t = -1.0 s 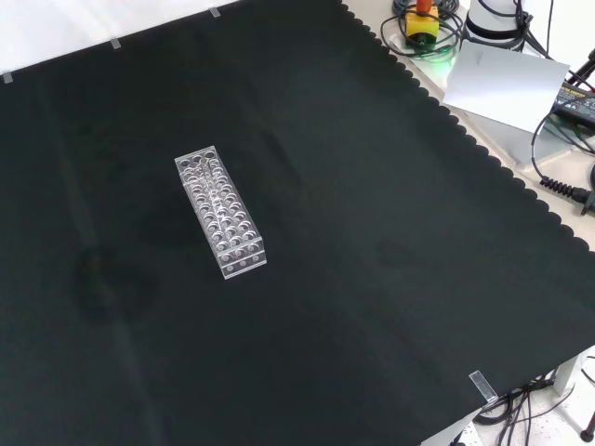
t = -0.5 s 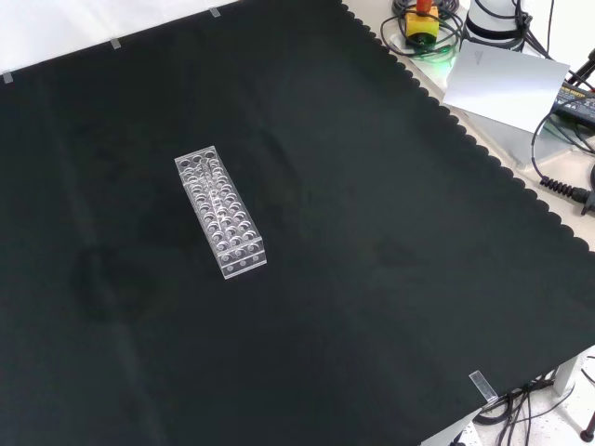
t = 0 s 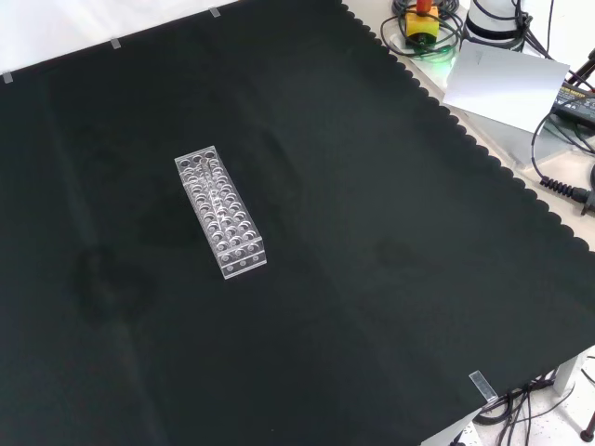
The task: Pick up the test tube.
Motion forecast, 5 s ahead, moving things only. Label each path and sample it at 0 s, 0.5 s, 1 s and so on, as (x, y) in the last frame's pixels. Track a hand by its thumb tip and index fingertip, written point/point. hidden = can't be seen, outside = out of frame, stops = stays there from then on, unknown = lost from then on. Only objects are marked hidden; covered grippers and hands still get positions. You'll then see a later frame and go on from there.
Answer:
five-fingered robot hand: outside outside (279, 25)/(204, 14) (260, 68)/(188, 62) (251, 103)/(185, 101) (241, 125)/(181, 125) (232, 148)/(177, 149) (233, 163)/(190, 162) (237, 169)/(193, 175) (239, 176)/(197, 180) (236, 176)/(203, 180)

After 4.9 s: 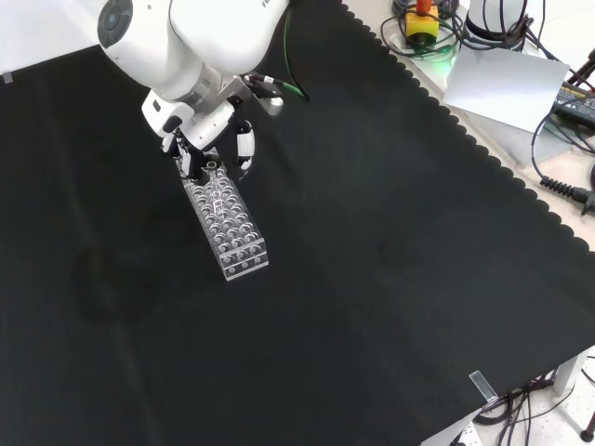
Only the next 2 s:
clear test tube: (216, 189) (220, 185) (209, 170) (201, 149) (196, 136)
five-fingered robot hand: (237, 176)/(202, 180) (230, 177)/(208, 177) (217, 164)/(196, 161) (207, 142)/(190, 138) (202, 129)/(186, 125)

